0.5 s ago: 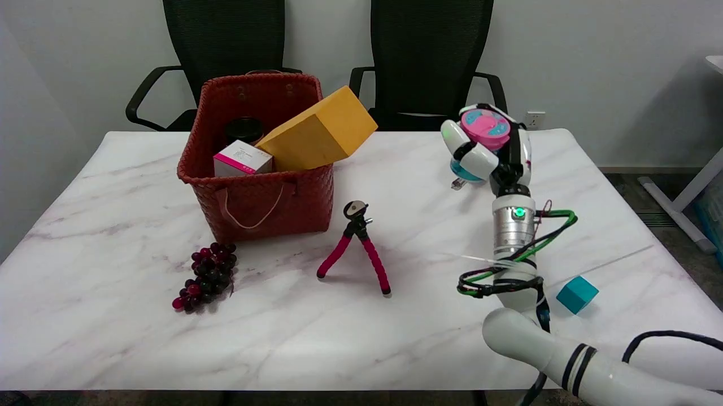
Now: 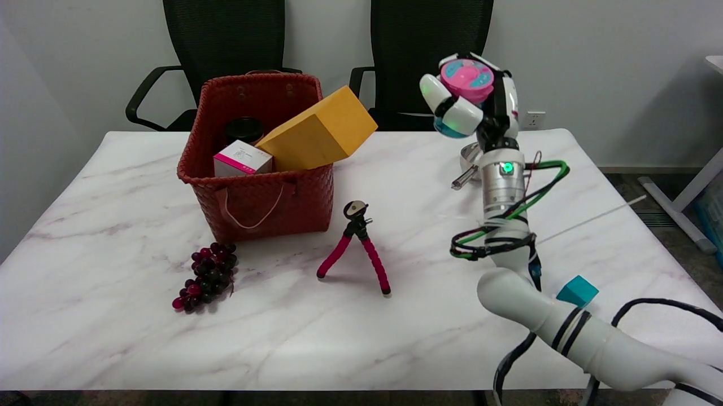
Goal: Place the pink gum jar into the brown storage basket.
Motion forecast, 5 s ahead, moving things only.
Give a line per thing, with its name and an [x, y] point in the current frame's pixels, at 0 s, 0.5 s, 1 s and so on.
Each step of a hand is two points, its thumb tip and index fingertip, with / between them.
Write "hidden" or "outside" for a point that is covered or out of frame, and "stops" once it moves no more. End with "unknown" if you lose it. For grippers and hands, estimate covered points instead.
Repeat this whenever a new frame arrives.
pink gum jar: [461, 97] [429, 50] [398, 2] hidden [277, 1] [258, 18] [244, 30] hidden hidden hidden hidden
robot hand: [427, 80]/[442, 63] outside outside outside outside outside [223, 37]/[208, 36] [214, 65]/[204, 22] [205, 83]/[200, 8] [211, 66]/[209, 0] [292, 55]/[293, 0]

